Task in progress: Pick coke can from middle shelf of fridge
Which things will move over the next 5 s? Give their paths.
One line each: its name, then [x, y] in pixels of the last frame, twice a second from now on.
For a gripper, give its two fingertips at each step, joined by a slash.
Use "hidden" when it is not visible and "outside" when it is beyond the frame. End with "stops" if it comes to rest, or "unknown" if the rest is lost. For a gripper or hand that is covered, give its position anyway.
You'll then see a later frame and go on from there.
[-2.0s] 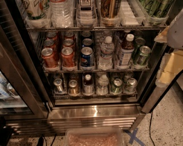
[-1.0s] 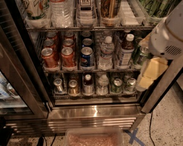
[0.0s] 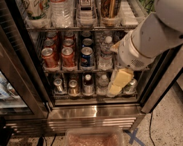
robot gripper with yellow fingers: [110, 95]/[110, 49] [93, 100]/[99, 54] [79, 96]/[91, 54] [74, 93]/[89, 52] [70, 94]/[87, 54] [62, 96]/[86, 61] [59, 94]/[88, 64] [62, 92]/[90, 66] [60, 93]/[92, 65] [62, 93]/[95, 66] [64, 91]/[98, 66]

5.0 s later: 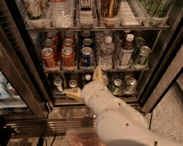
robot gripper with yellow fingers: [64, 91]/[98, 66] [57, 87]/[92, 64] [52, 82]/[86, 61] [51, 83]/[85, 62] [49, 83]/[84, 63] [50, 79]/[80, 63] [51, 76]/[77, 61] [52, 73]/[78, 59] [54, 70]/[76, 59] [57, 67]/[74, 59] [57, 66]/[74, 58]

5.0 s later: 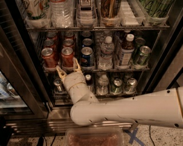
red coke can: [68, 58] [68, 58] [68, 58] [68, 58] [68, 58] [68, 58] [68, 58] [67, 57] [67, 56] [66, 53] [66, 51]
robot gripper with yellow fingers: [57, 66]/[74, 58] [58, 65]/[76, 57] [59, 60]/[77, 53] [59, 59]/[76, 53] [60, 58]/[75, 53] [60, 58]/[75, 53] [60, 58]/[75, 53] [60, 58]/[74, 52] [59, 57]/[74, 51] [58, 55]/[73, 49] [57, 53]/[73, 47]

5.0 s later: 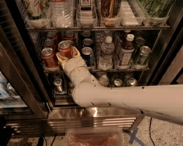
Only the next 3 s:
red coke can: [66, 51] [67, 54] [69, 61] [70, 64] [72, 66] [72, 67] [67, 69]
red coke can: [69, 49] [69, 52] [68, 57] stops
red coke can: [70, 41] [70, 43] [69, 48] stops
robot gripper with yellow fingers: [57, 53]/[73, 47] [58, 56]/[74, 49] [59, 63]/[77, 56] [61, 66]/[79, 60] [63, 68]/[81, 63] [62, 69]/[80, 65] [57, 71]/[75, 67]

